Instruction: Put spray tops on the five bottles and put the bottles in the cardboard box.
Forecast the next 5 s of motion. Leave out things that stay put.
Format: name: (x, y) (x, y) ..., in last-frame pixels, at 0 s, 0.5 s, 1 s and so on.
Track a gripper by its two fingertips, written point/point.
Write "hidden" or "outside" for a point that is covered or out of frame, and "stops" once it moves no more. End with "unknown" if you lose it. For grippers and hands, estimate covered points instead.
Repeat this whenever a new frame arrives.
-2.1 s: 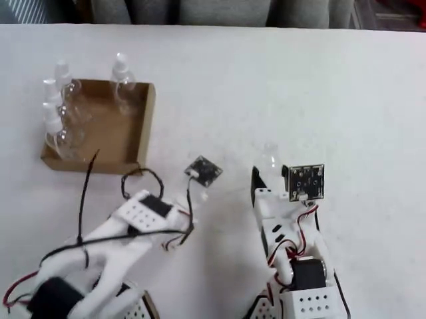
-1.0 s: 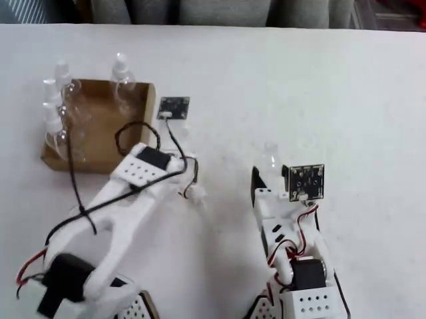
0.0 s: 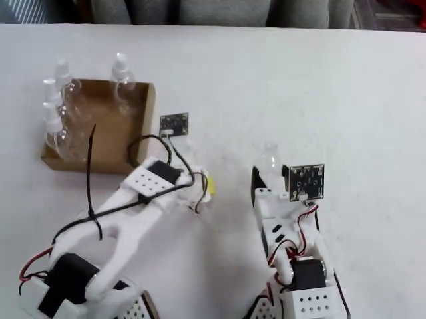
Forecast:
clear plastic bottle: (270, 170) (269, 170) (260, 172) (244, 175) (240, 176) (240, 176) (238, 178) (236, 180) (237, 180) (239, 178) (246, 170)
white spray top: hidden hidden hidden hidden (201, 57) (210, 64) (215, 74) (222, 92) (229, 120) (232, 133) (241, 132)
left gripper: (186, 185)/(212, 183) (190, 181)/(212, 179) (192, 158)/(208, 155) (191, 89)/(210, 84) (193, 48)/(217, 46) (202, 55)/(226, 54) (207, 66)/(232, 65) (214, 83)/(238, 84) (223, 108)/(249, 115) (225, 118)/(266, 135) (209, 124)/(258, 147)
right gripper: (254, 166)/(284, 165) (253, 167)/(283, 165) (243, 169)/(273, 165) (229, 174)/(257, 167) (224, 175)/(253, 167) (224, 175)/(253, 167) (222, 177)/(251, 169) (220, 180)/(249, 171) (221, 180)/(250, 171) (223, 178)/(252, 170) (229, 171)/(259, 162)

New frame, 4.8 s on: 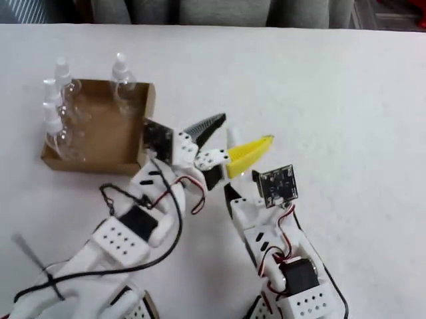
clear plastic bottle: (240, 177) (248, 158) (226, 133) (183, 127) (141, 122) (113, 124) (113, 113) (116, 111) (119, 115) (120, 117) (120, 120)
white spray top: (234, 139) (247, 120) (233, 98) (183, 93) (132, 88) (98, 91) (99, 82) (103, 80) (106, 85) (108, 85) (106, 90)
left gripper: (225, 114)/(273, 136) (169, 134)/(210, 152) (69, 138)/(74, 139) (48, 171)/(52, 171) (27, 205)/(31, 203) (35, 206)/(39, 204) (39, 210)/(44, 208) stops
right gripper: (224, 177)/(253, 170) (232, 158)/(263, 147) (213, 133)/(247, 120) (169, 128)/(201, 111) (125, 124)/(156, 102) (95, 123)/(122, 103) (97, 113)/(123, 94) (101, 111)/(125, 93) (104, 114)/(128, 98) (104, 115)/(128, 100) (104, 119)/(127, 103)

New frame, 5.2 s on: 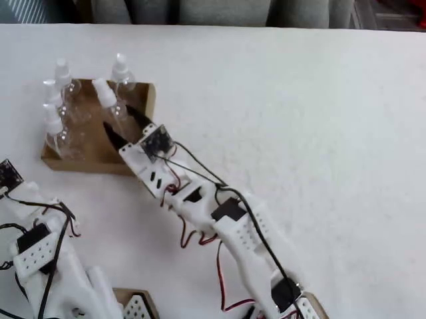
white spray top: (104, 93) (103, 98) (106, 99) (106, 101) stops
left gripper: (41, 211)/(46, 209) (41, 211)/(46, 209) (41, 211)/(46, 209) (41, 211)/(46, 209) (41, 211)/(46, 209) (41, 211)/(46, 209) (41, 211)/(46, 209) (41, 210)/(45, 208) (52, 205)/(56, 203) (70, 196)/(75, 195) (85, 194)/(91, 192)
right gripper: (103, 122)/(126, 105) (103, 128)/(126, 110) (105, 128)/(128, 110) (105, 130)/(128, 110) (106, 132)/(129, 112) (107, 140)/(132, 118) (108, 142)/(134, 119) (111, 145)/(138, 121) (154, 140)/(176, 123) (225, 129)/(236, 124) (268, 148)/(274, 148)

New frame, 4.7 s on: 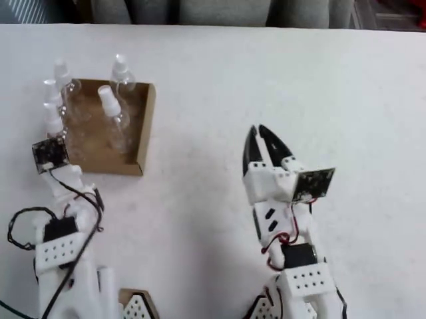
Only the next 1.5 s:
left gripper: (77, 193)/(83, 191) (90, 195)/(96, 193) (95, 216)/(101, 215) (95, 230)/(100, 230)
right gripper: (254, 125)/(260, 124) (277, 163)/(283, 165) (277, 203)/(282, 204) (270, 220)/(276, 220)

